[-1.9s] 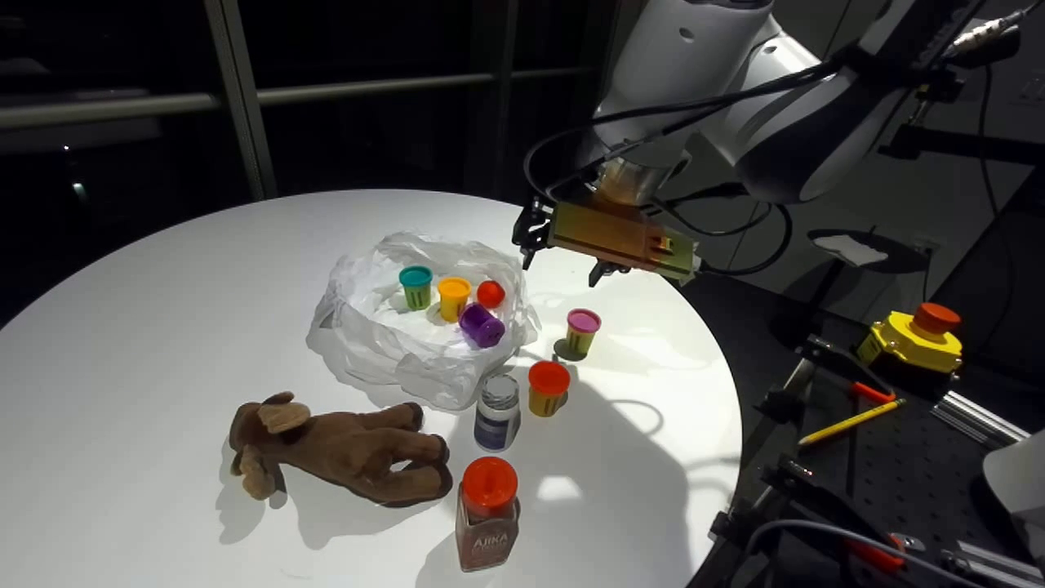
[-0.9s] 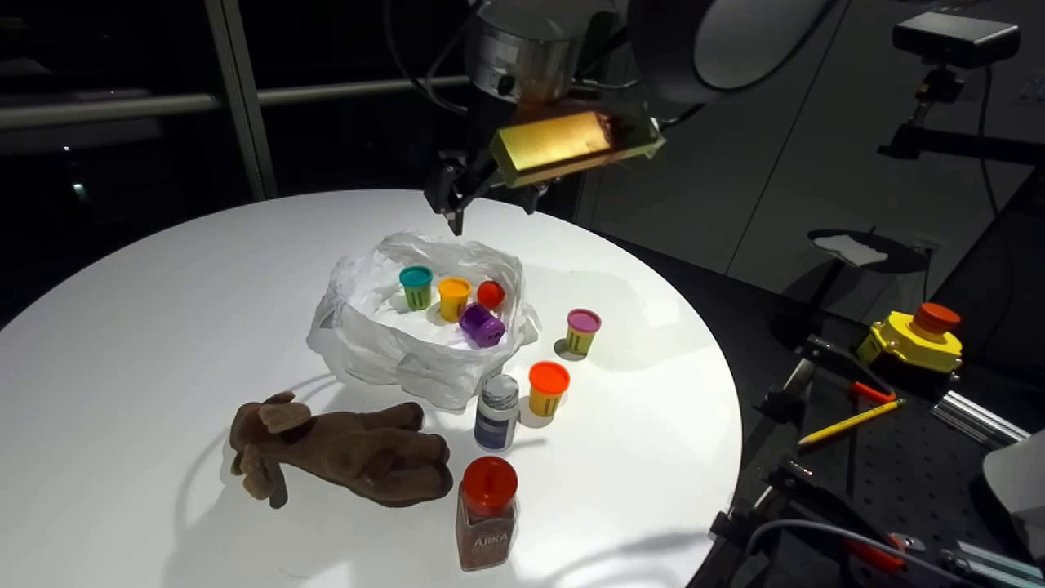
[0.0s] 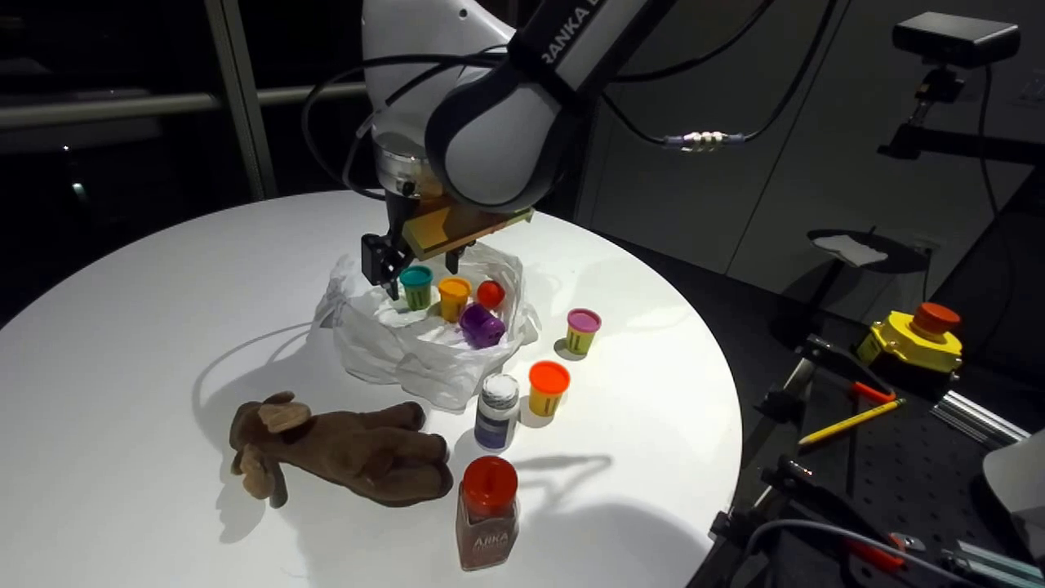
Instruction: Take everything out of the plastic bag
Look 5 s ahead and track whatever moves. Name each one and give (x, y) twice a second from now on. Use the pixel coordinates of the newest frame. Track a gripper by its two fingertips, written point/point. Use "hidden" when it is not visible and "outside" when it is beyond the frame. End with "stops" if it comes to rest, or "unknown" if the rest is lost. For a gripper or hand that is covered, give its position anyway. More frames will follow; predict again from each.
play-dough tub with teal lid: (416, 287) (416, 287) (413, 277) (410, 266) (407, 255) (425, 250) (495, 287) (539, 331) (580, 376) (616, 420) (593, 441)
gripper: (449, 270)/(396, 294) (445, 265)/(395, 289) (440, 266)/(392, 289) (427, 274)/(400, 286) (420, 243)/(392, 254) (441, 238)/(407, 247) (508, 276)/(469, 288) (631, 309)/(589, 321) (636, 334)/(599, 345) (624, 403)/(591, 420) (588, 435)/(556, 456)

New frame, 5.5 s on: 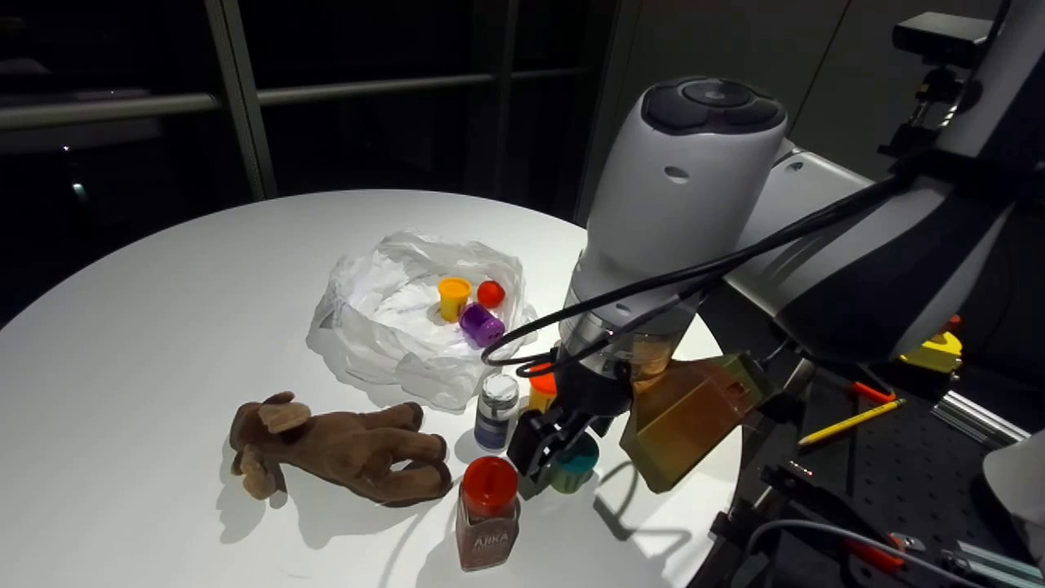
play-dough tub with yellow lid: (454, 299) (454, 299) (454, 299) (454, 299) (454, 299) (454, 299) (452, 299) (454, 282) (492, 285) (556, 318) (601, 358)
gripper: (592, 432)/(534, 474) (587, 340)/(524, 371) (554, 257)/(496, 274) (493, 242)/(438, 258) (472, 275)/(420, 293) (475, 277)/(427, 296) (468, 285)/(434, 299) (464, 275)/(437, 286) (487, 254)/(462, 267) (564, 305)/(545, 327) (605, 340)/(589, 367)

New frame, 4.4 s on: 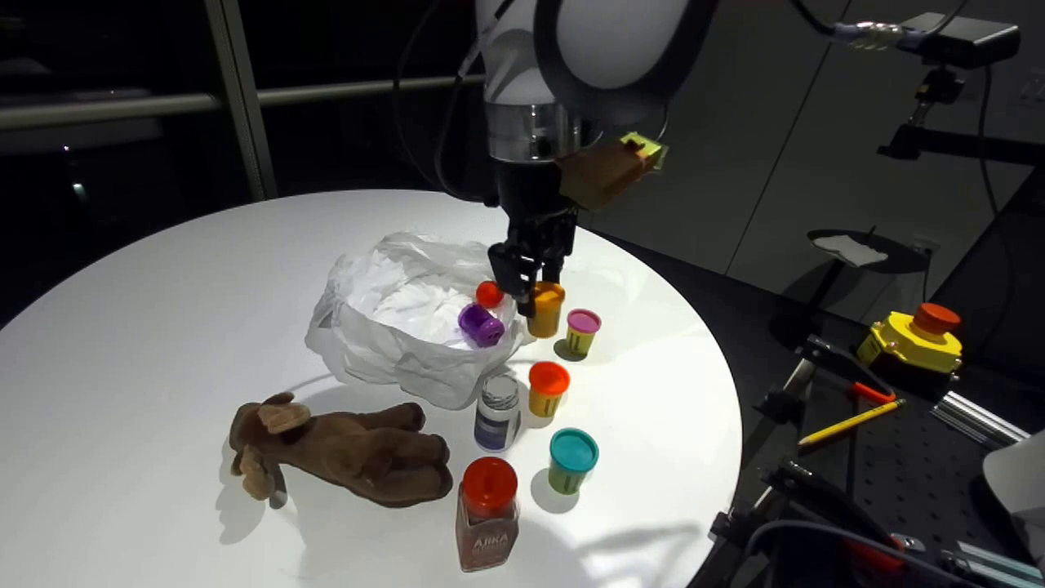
play-dough tub with yellow lid: (545, 309) (597, 355) (603, 363) (605, 369) stops
gripper: (549, 293)/(529, 313) (597, 336)/(581, 362) (625, 337)/(611, 364) (616, 333)/(602, 358) (610, 344)/(589, 379) (609, 295)/(579, 334) (556, 251)/(510, 279) (498, 250)/(451, 278) (486, 295)/(444, 327) (500, 311)/(459, 345) (516, 323)/(475, 356)

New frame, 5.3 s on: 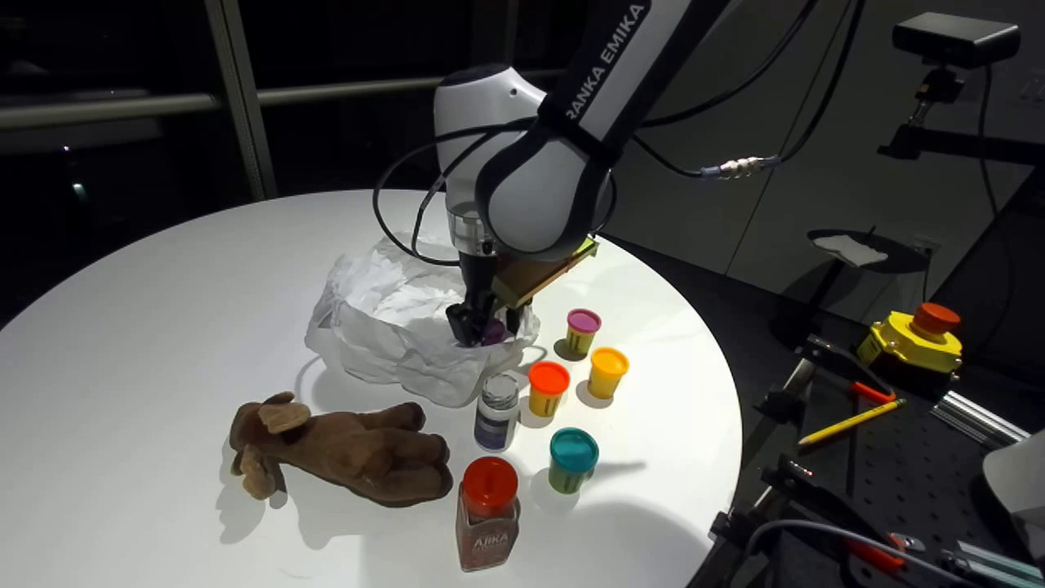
small purple container: (485, 328) (488, 324) (492, 302) (532, 277) (573, 272) (572, 271) (547, 295) (545, 302) (550, 299) (556, 300) (555, 307)
gripper: (512, 331)/(483, 354) (509, 328)/(487, 344) (510, 302)/(485, 315) (555, 289)/(529, 296) (604, 288)/(577, 291) (600, 280)/(573, 280) (570, 303)/(543, 304) (564, 313)/(538, 313) (576, 302)/(550, 298) (585, 303)/(558, 297) (581, 315)/(554, 309)

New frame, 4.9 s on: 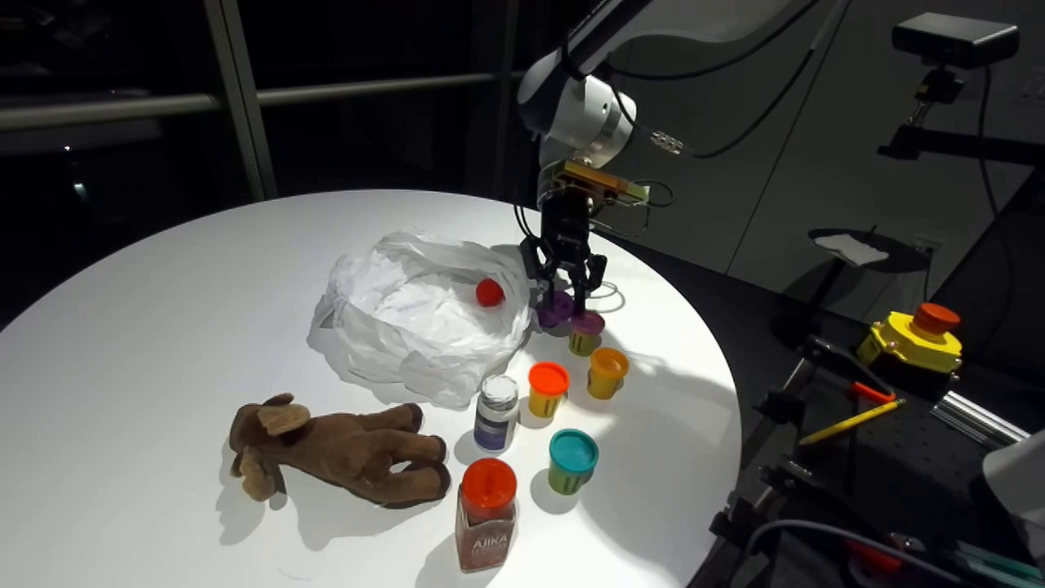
gripper: (582, 315)/(555, 310) (578, 311)/(551, 305) (585, 305)/(559, 300) (590, 303)/(564, 297) (587, 308)/(562, 302) (596, 298)/(553, 288) (595, 289)/(548, 277) (562, 256)/(513, 249) (535, 205)/(481, 210) (497, 212)/(439, 223) (493, 262)/(434, 271)

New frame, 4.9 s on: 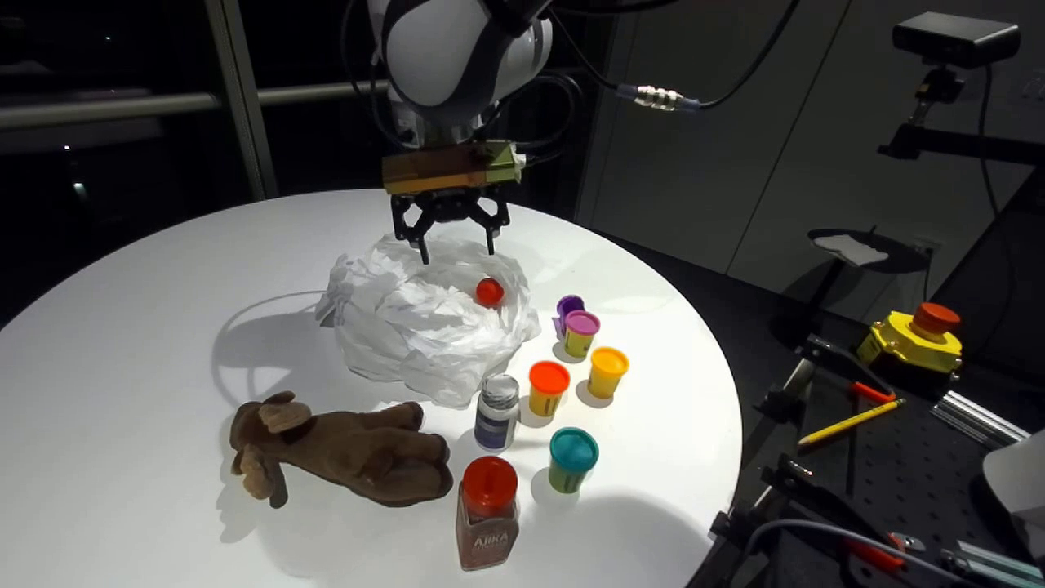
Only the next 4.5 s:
small red ball: (490, 292) (490, 292) (488, 292) (491, 291) (493, 290) (493, 289) (492, 287) (510, 282) (541, 276) (573, 270)
gripper: (489, 250)/(430, 259) (500, 293)/(443, 297) (508, 306)/(458, 297) (517, 304)/(474, 290) (525, 294)/(484, 278) (521, 287)/(481, 272) (509, 292)/(486, 282) (497, 284)/(476, 274) (497, 259)/(474, 247) (584, 270)/(555, 261)

